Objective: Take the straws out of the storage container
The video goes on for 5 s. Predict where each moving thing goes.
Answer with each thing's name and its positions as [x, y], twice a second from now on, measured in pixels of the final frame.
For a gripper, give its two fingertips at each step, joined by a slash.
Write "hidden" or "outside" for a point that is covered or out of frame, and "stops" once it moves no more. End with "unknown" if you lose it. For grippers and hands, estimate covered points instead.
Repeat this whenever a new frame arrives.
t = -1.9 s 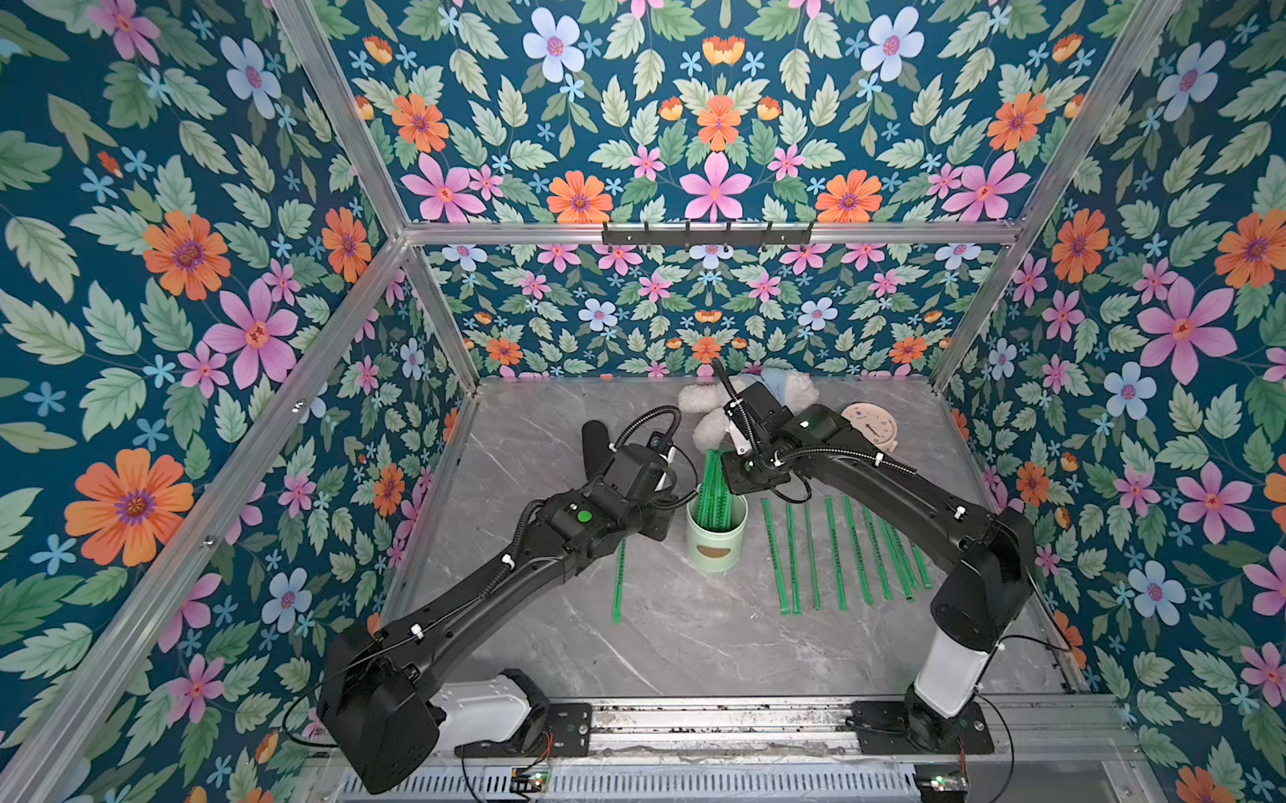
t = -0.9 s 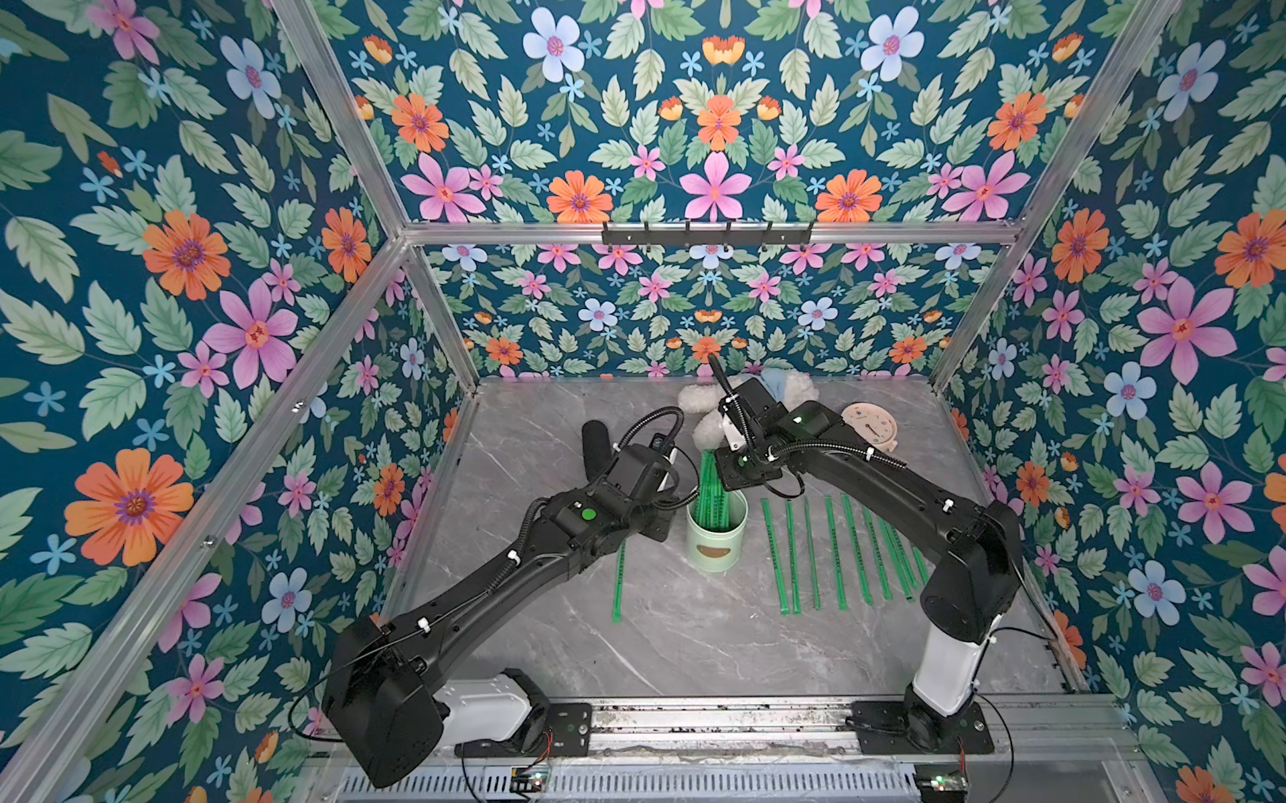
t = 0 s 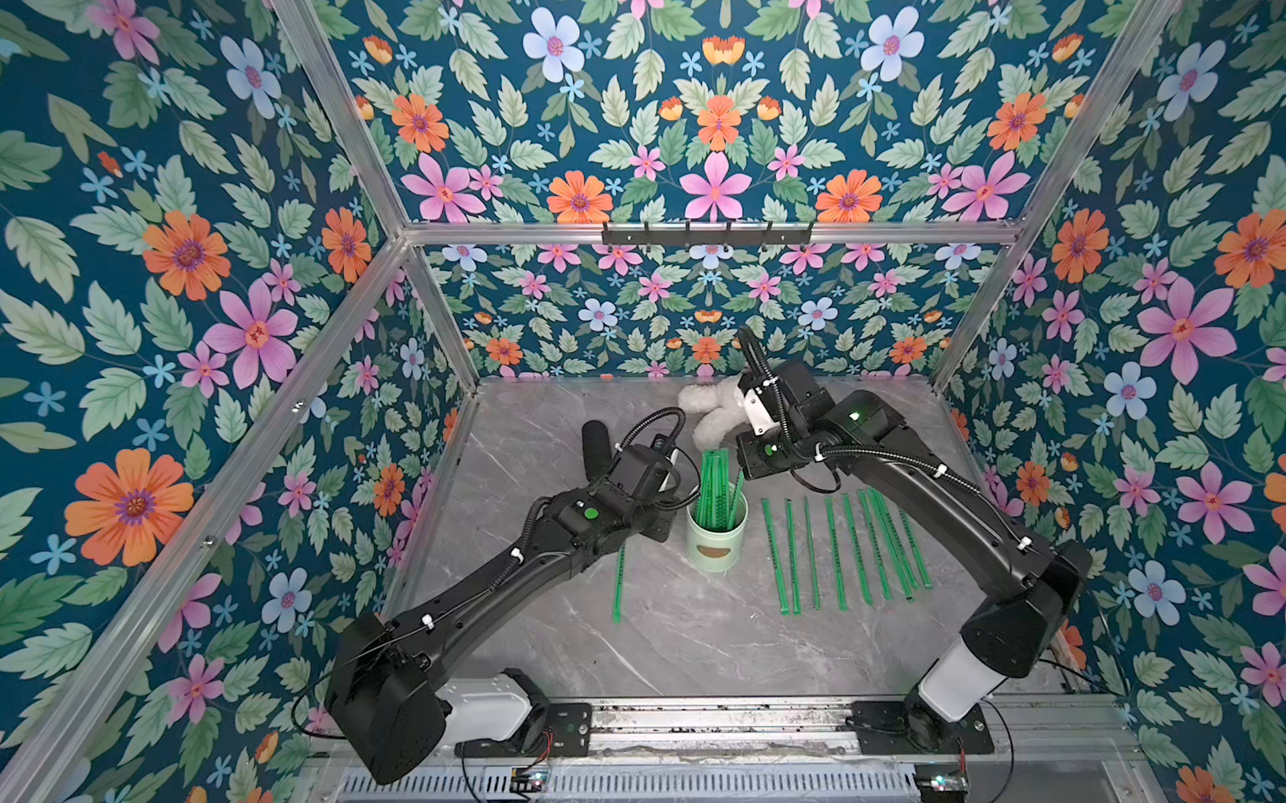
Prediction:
green straw: [735, 496] [781, 454] [863, 480] [924, 508] hidden hidden hidden hidden [936, 538] stops
robot's left gripper: [661, 502]/[662, 502] [661, 502]/[662, 502] [661, 503]/[662, 504] [662, 502]/[662, 503] [662, 504]/[662, 504] [662, 504]/[662, 504] [662, 505]/[663, 505] [662, 505]/[663, 505] [665, 502]/[666, 502] [672, 482]/[692, 485] [662, 472]/[709, 477]
robot's right gripper: [741, 459]/[744, 458] [786, 411]/[789, 410] [871, 430]/[873, 430] [917, 456]/[919, 456] [929, 483]/[931, 483] [924, 494]/[926, 494] [922, 503]/[927, 502] [919, 502]/[925, 501] [894, 480]/[902, 480] [859, 475]/[869, 477] [845, 476]/[855, 478]

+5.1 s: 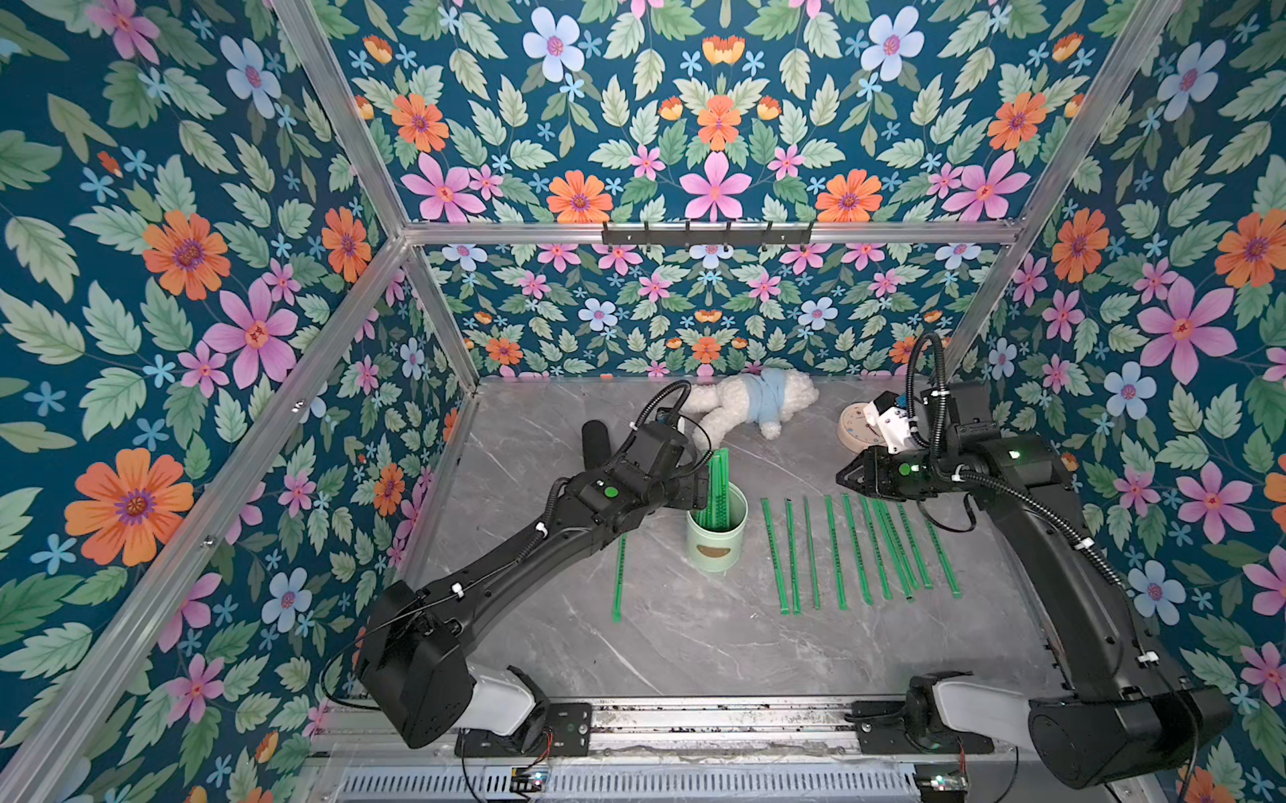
green straw: [709, 492] [709, 492] [709, 492] [709, 492] [709, 492] [709, 492] [709, 492] [709, 492] [709, 492] [685, 501] [649, 516]
robot's left gripper: [663, 473]/[707, 478] [679, 468]/[705, 472] [684, 468]/[707, 472] [695, 468]/[708, 470] [696, 469]/[702, 470] [693, 471]/[704, 473] [693, 475]/[701, 476] [695, 475]/[704, 476] [699, 475]/[700, 475] [690, 459]/[690, 459] [644, 414]/[645, 414]

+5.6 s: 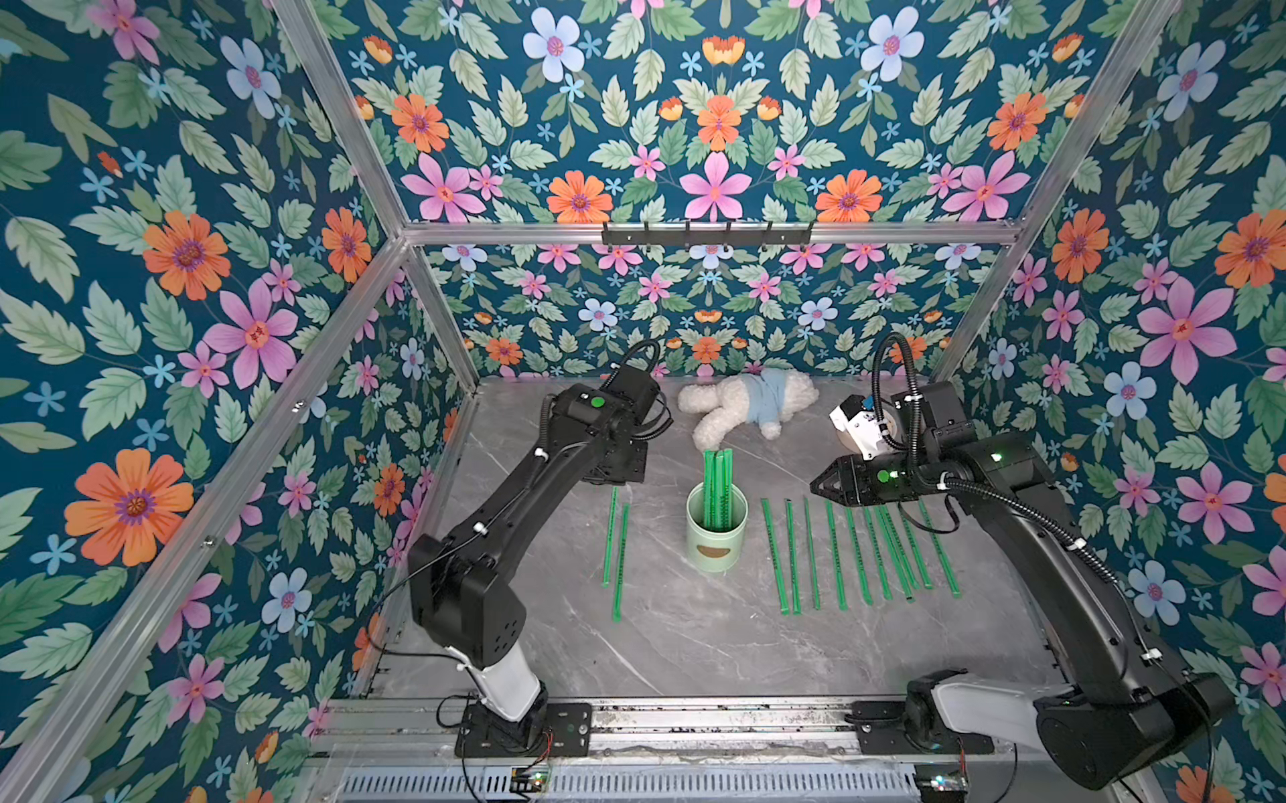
green straw: [609, 532] [639, 558] [643, 570] [640, 569] [638, 568] [639, 570] stops
robot's left gripper: [615, 476]/[616, 476] [641, 505]/[642, 505] [641, 519]/[642, 519] [637, 522]/[641, 522] [633, 520]/[640, 520] [629, 521]/[641, 521] [635, 521]/[652, 520] [644, 522]/[657, 520] [644, 521]/[651, 520] [641, 523]/[642, 523] [629, 524]/[650, 523]

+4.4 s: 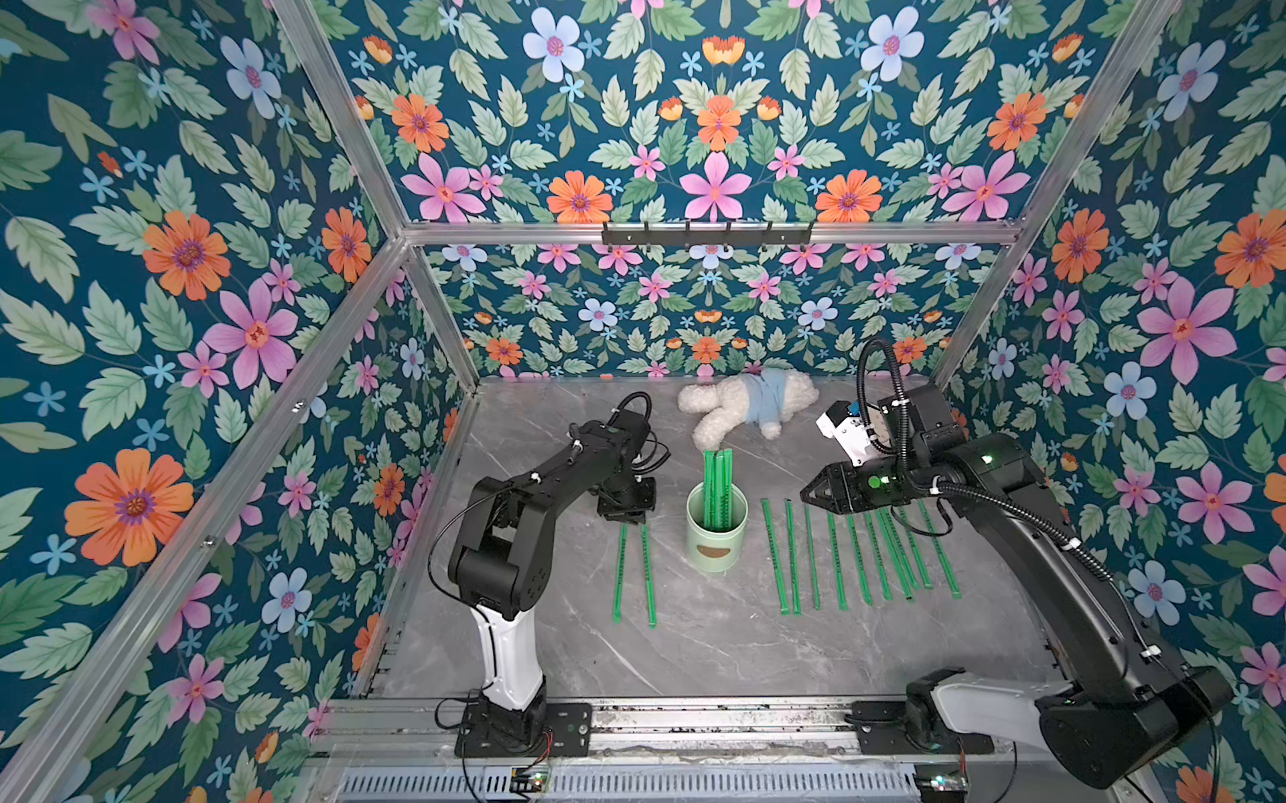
robot's left gripper: [639, 522]/[645, 522] [633, 523]/[647, 522] [628, 520]/[640, 520] [646, 518]/[662, 514] [659, 514]/[674, 508] [652, 477]/[668, 473] [683, 465]/[699, 465] [692, 466]/[704, 467] [696, 462]/[709, 463] [700, 465]/[713, 466] [707, 468]/[717, 469]

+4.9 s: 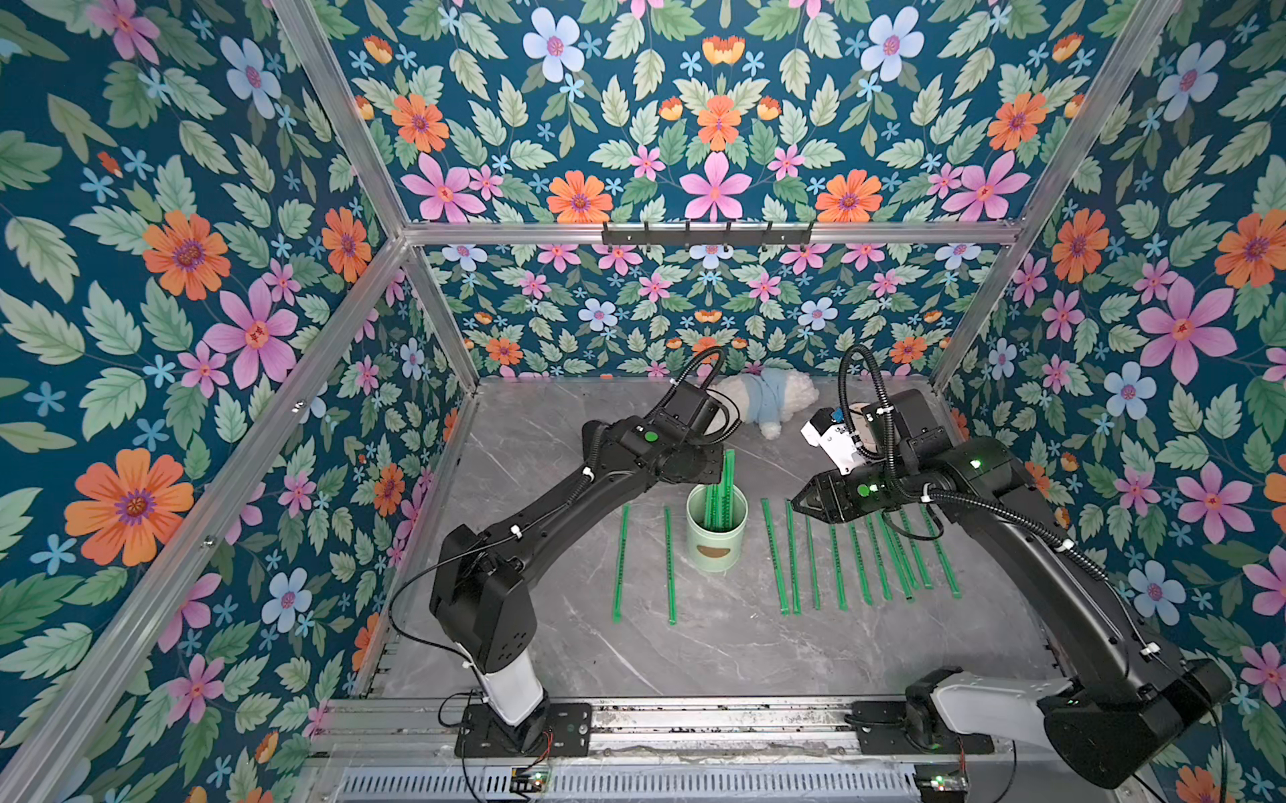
robot's left gripper: [704, 466]/[715, 467] [708, 472]/[718, 473] [708, 472]/[717, 473] [705, 475]/[710, 475] [696, 478]/[710, 479] [695, 479]/[708, 480] [695, 472]/[705, 472] [688, 478]/[702, 479] [699, 468]/[706, 469] [702, 465]/[703, 465] [697, 441]/[697, 441]

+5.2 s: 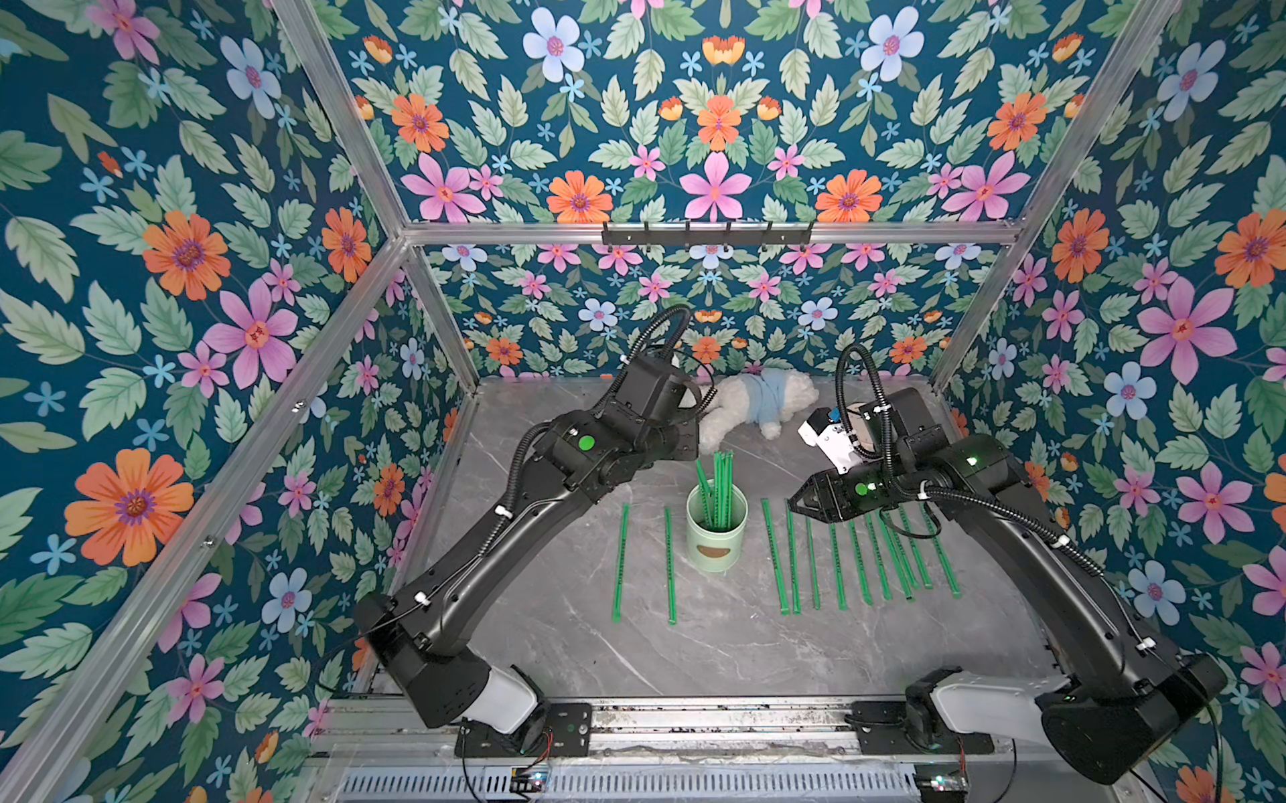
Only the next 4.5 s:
green straw: [701, 480] [666, 492] [631, 504] [629, 553] [645, 568] stops
robot's left gripper: [684, 426]/[685, 426] [624, 401]/[625, 401] [620, 456]/[620, 456] [629, 501]/[630, 501] [640, 516]/[641, 516] [636, 513]/[636, 513] [640, 519]/[640, 519] [646, 521]/[647, 521] [643, 518]/[650, 518] [639, 480]/[649, 478]

